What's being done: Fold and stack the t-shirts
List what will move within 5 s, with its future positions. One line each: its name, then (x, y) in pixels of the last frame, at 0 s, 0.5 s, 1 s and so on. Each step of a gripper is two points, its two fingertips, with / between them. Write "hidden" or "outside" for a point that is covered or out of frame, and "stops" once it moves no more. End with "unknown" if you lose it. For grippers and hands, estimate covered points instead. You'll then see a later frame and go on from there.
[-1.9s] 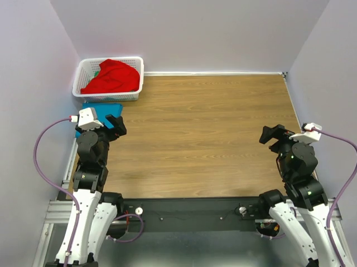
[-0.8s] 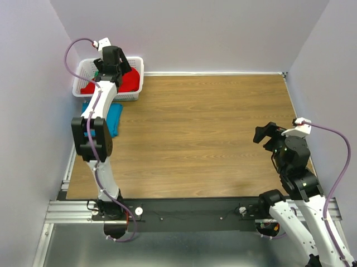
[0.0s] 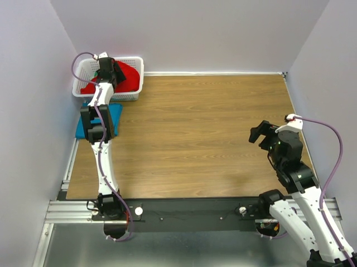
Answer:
red t-shirt: (113, 78) (113, 78) (113, 78) (120, 68) (190, 68) (215, 95) (209, 133) (209, 133) (209, 133) (201, 131) (209, 110)
robot's left gripper: (111, 81)/(121, 77) (115, 79)/(118, 78) (118, 81)/(118, 81) (123, 34)/(123, 34) outside (183, 65)/(194, 66) (144, 107)/(157, 108) (115, 118)/(129, 114) (112, 118)/(124, 113) (120, 116)/(133, 113) (123, 114)/(136, 112)
robot's right gripper: (253, 128)/(272, 134) (252, 129)/(270, 135) (251, 129)/(270, 135) (252, 129)/(270, 134) (261, 122)/(279, 127) (253, 124)/(271, 127) (220, 139)/(236, 140) (188, 153)/(196, 148) (184, 153)/(187, 151) (168, 101)/(168, 101) (247, 73)/(247, 73)

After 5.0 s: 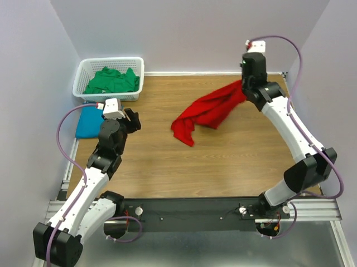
red t-shirt: (209, 110) (225, 113) (230, 114) (230, 114) (230, 114) (230, 116) (230, 118) (230, 118) (225, 121) (220, 125) (220, 125)
robot's left gripper: (124, 114)/(137, 112) (126, 115)/(139, 114) (127, 116)/(140, 114) (127, 116)/(140, 114) (128, 116)/(141, 115) (129, 116)/(142, 115) (130, 118)/(142, 117) (130, 118)/(142, 117) (131, 119)/(143, 117) (148, 139)/(160, 139) (162, 150)/(171, 151)
robot's right gripper: (251, 77)/(253, 77) (214, 107)/(221, 106) (191, 117)/(197, 118) (189, 112)/(196, 116) (192, 112)/(192, 112) (207, 122)/(207, 122) (193, 135)/(197, 135) (195, 145)/(196, 144) (159, 144)/(160, 144) (194, 120)/(202, 120) (224, 130)/(240, 131)

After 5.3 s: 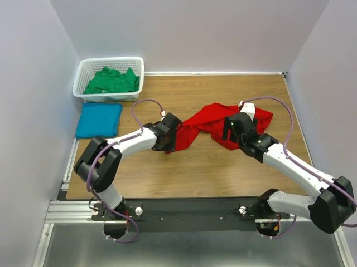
red t-shirt: (220, 125) (220, 125) (220, 125) (219, 125) (217, 126) (216, 127) (216, 124) (215, 118) (213, 114) stops
robot's left gripper: (164, 149)/(171, 150) (164, 151)/(170, 152) (165, 150)/(171, 151) (166, 150)/(166, 150) (156, 143)/(156, 143) (156, 142)/(156, 142) (153, 138)/(153, 138) (140, 127)/(140, 127) (143, 126)/(143, 126) (143, 126)/(143, 126) (135, 126)/(135, 126)
robot's right gripper: (226, 131)/(243, 132) (227, 132)/(244, 134) (227, 133)/(244, 134) (229, 132)/(245, 134) (241, 132)/(253, 138) (249, 133)/(257, 141) (250, 131)/(250, 131) (278, 74)/(282, 77) (243, 115)/(249, 119) (220, 123)/(227, 128) (235, 122)/(235, 122)

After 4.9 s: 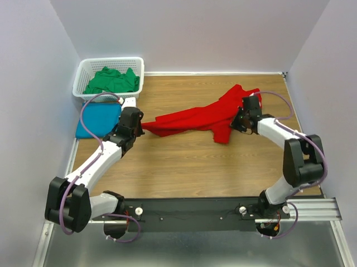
red t-shirt: (214, 115) (209, 122) (209, 126) (209, 126) (211, 122) (212, 119) (213, 118) (213, 118) (213, 118) (211, 113) (204, 93)
robot's left gripper: (136, 126)/(136, 126) (128, 123)/(128, 123) (127, 123)/(127, 123) (129, 126)/(129, 126) (137, 118)/(137, 118) (137, 119)/(137, 119) (137, 119)/(137, 119) (137, 119)/(137, 119) (137, 119)/(137, 119) (137, 119)/(137, 119) (140, 90)/(140, 90)
robot's right gripper: (231, 126)/(231, 126) (241, 114)/(249, 116) (244, 129)/(249, 132) (250, 121)/(253, 124) (258, 112)/(263, 116) (244, 141)/(248, 143) (245, 149)/(250, 151) (244, 150)/(249, 152) (243, 149)/(248, 151) (245, 149)/(245, 149) (264, 92)/(264, 92)

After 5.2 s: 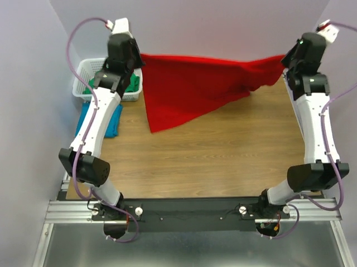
red t-shirt: (201, 85) (203, 99) (202, 126) (201, 152) (199, 148) (197, 145) (196, 142) (195, 141) stops
robot's left gripper: (137, 55)/(137, 55) (94, 43)/(94, 43) (98, 51)/(98, 51) (141, 94)/(141, 94) (145, 98)/(145, 98) (142, 97)/(142, 97) (136, 92)/(136, 92) (131, 83)/(131, 83) (129, 86)/(129, 86) (131, 91)/(131, 91) (131, 95)/(131, 95)
robot's right gripper: (290, 55)/(290, 55) (353, 38)/(353, 38) (350, 39)/(350, 39) (261, 92)/(261, 92) (253, 106)/(253, 106) (255, 101)/(255, 101) (257, 93)/(257, 93) (261, 86)/(261, 86) (249, 98)/(249, 98) (244, 102)/(244, 102) (254, 99)/(254, 99)

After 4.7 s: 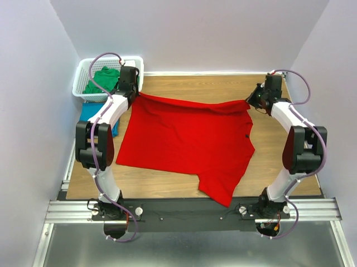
red t-shirt: (192, 141) (192, 143) (192, 144) (191, 145) (191, 146) stops
robot's left gripper: (131, 92)/(131, 92) (132, 96)/(132, 96) (130, 102)/(130, 102) (126, 101)/(126, 101) (126, 107)/(126, 107) (127, 115)/(127, 115) (128, 119)/(128, 119) stops
robot's right gripper: (246, 101)/(246, 101) (255, 104)/(255, 104) (252, 115)/(252, 115) (247, 112)/(247, 112) (247, 121)/(247, 121) (247, 124)/(247, 124) (247, 127)/(247, 127) (248, 125)/(248, 125) (247, 129)/(247, 129) stops

